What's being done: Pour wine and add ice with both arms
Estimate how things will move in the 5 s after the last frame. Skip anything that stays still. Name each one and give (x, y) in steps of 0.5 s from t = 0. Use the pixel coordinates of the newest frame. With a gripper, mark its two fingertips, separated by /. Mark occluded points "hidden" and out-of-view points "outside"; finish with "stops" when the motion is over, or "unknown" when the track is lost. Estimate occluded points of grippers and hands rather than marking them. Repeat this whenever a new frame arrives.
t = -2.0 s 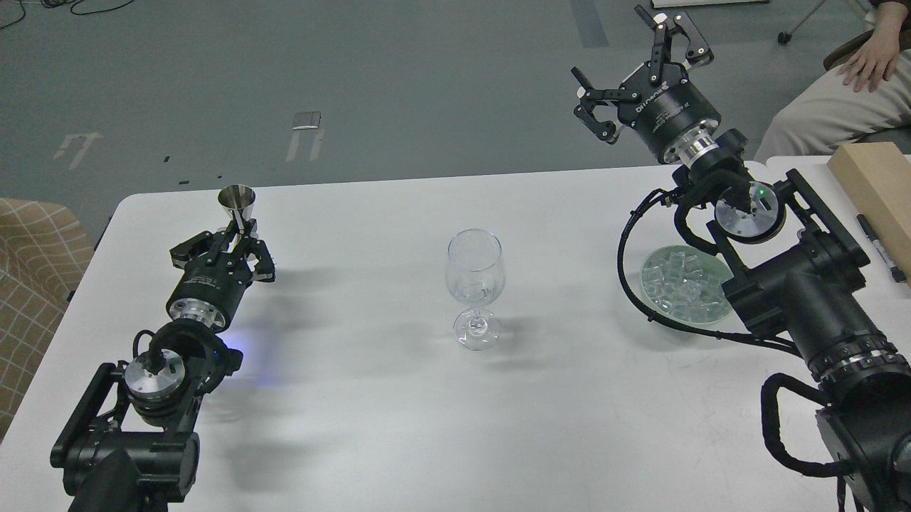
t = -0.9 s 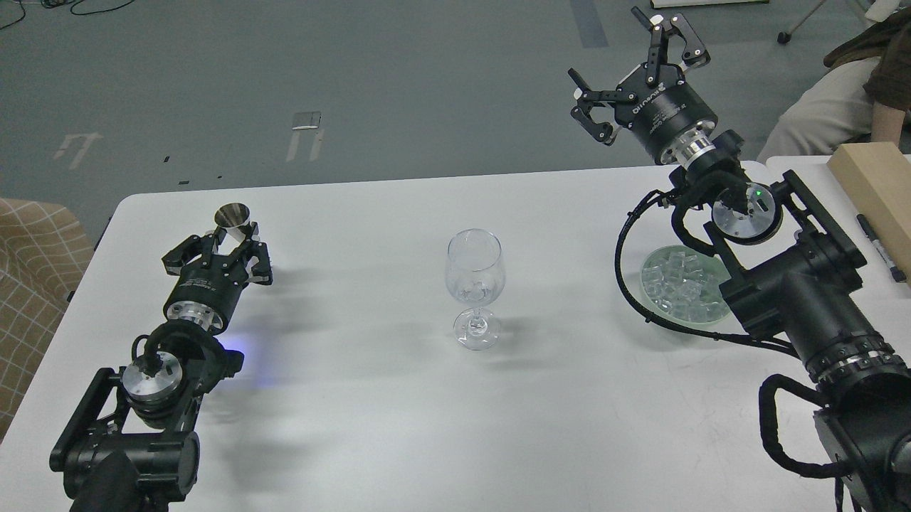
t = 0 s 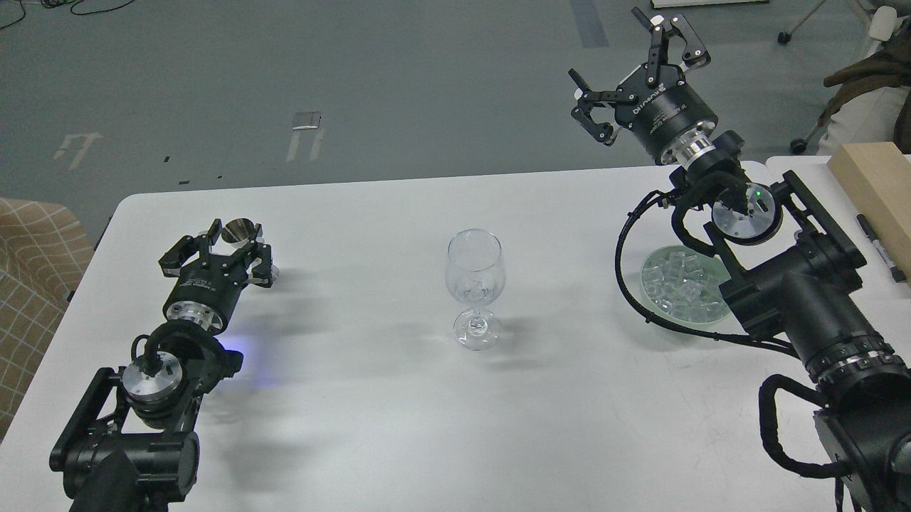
robot's left gripper: (213, 223)/(258, 228) (196, 214)/(259, 221) (145, 153)/(218, 171) (77, 26)/(169, 73) (177, 41)/(240, 99) (220, 63)/(270, 122) (224, 52)/(273, 113) (231, 51)/(280, 113) (231, 50)/(280, 111) (237, 44)/(287, 106) (243, 38)/(293, 100)
robot's right gripper: (634, 13)/(576, 69) (634, 13)/(575, 69) (634, 11)/(575, 67) (633, 4)/(573, 61) (631, 0)/(572, 58) (632, 0)/(572, 58) (630, 0)/(571, 59) (615, 3)/(560, 65) (627, 8)/(590, 79) outside/(660, 66) outside/(704, 57)

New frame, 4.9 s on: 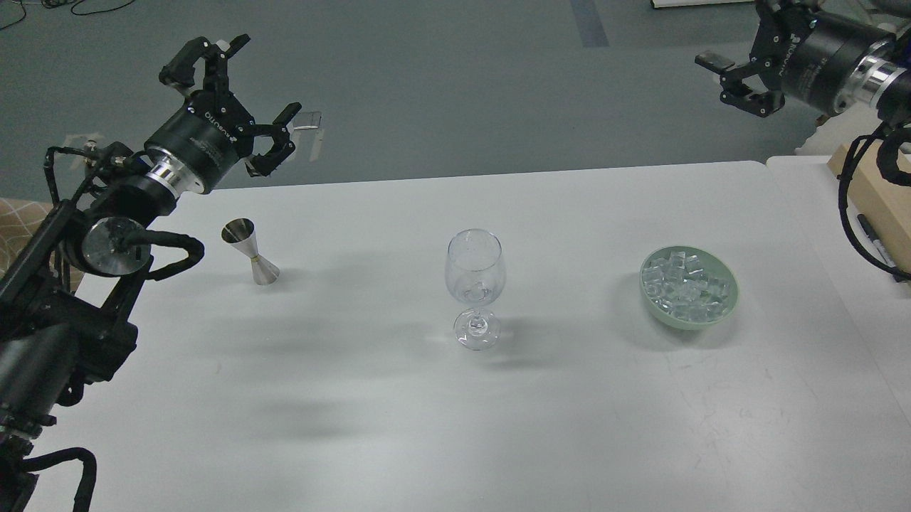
robot's right gripper: outside/(701, 52) (701, 28)/(712, 89) (691, 80)/(732, 106) (687, 156)/(738, 161) (658, 242)/(708, 235) (669, 275)/(715, 266) (679, 284)/(714, 277) (673, 286)/(708, 279) (671, 288)/(706, 281) (673, 290)/(703, 284) (673, 290)/(698, 286)

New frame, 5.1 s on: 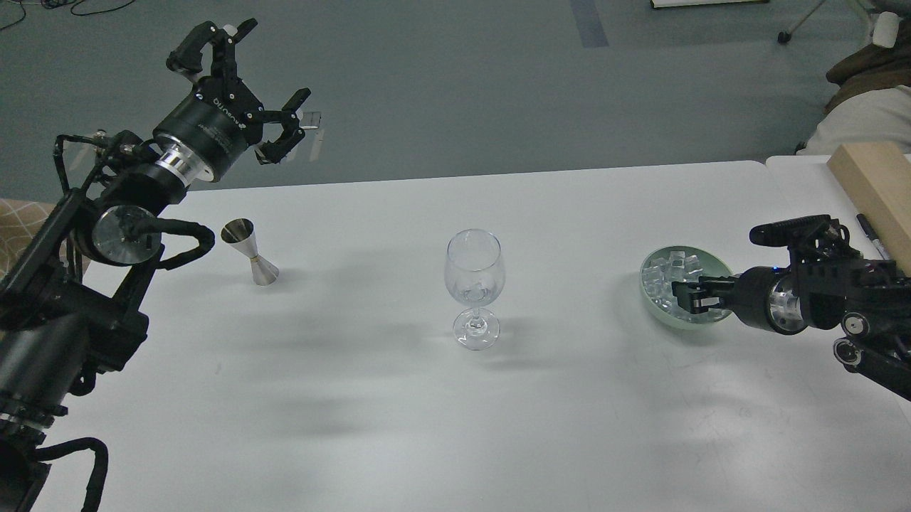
clear ice cube: (680, 284) (681, 281) (670, 223) (637, 161) (571, 151) (505, 140) (483, 163) (479, 186) (480, 201) stops
robot's left gripper: (250, 22)/(302, 86) (250, 22)/(302, 86) (250, 22)/(302, 86) (250, 21)/(302, 85) (249, 18)/(301, 82) (245, 5)/(299, 71) stops
robot's right gripper: (674, 292)/(699, 287) (683, 294)/(691, 292) (679, 256)/(679, 256) (634, 152)/(634, 152) (526, 115)/(526, 115) (488, 146)/(488, 146) (479, 177)/(479, 177) (477, 201)/(477, 201) (480, 213)/(480, 213) (480, 203)/(480, 203) (478, 212)/(478, 212)

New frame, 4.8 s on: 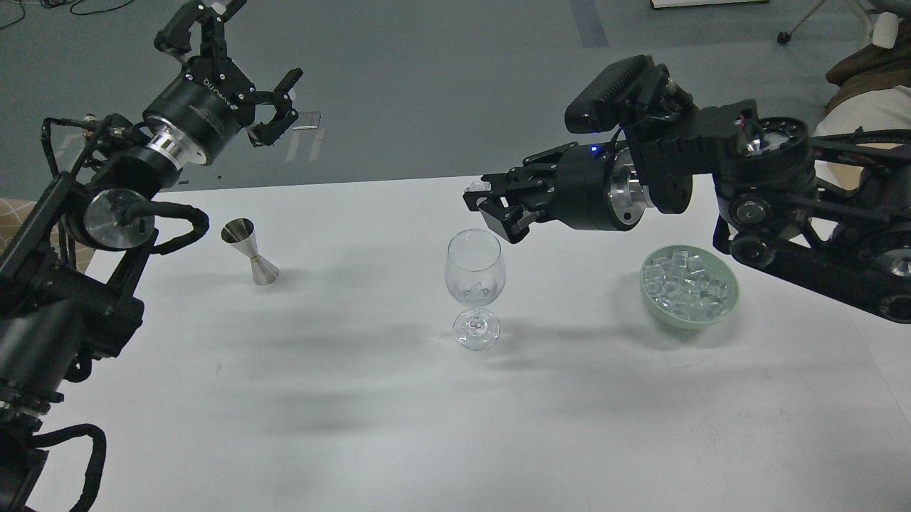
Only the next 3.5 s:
clear ice cube: (477, 188) (472, 216) (470, 228) (475, 290) stops
robot's left gripper: outside/(294, 65) (240, 3)/(294, 69) (239, 2)/(293, 68) (238, 2)/(293, 68) (237, 1)/(292, 67) outside/(293, 65) outside/(294, 65) outside/(299, 48)
robot's right gripper: (478, 200)/(478, 200) (470, 225)/(471, 224) (471, 236)/(472, 235) (454, 256)/(486, 221) (438, 242)/(481, 198) (452, 144)/(500, 139) outside outside

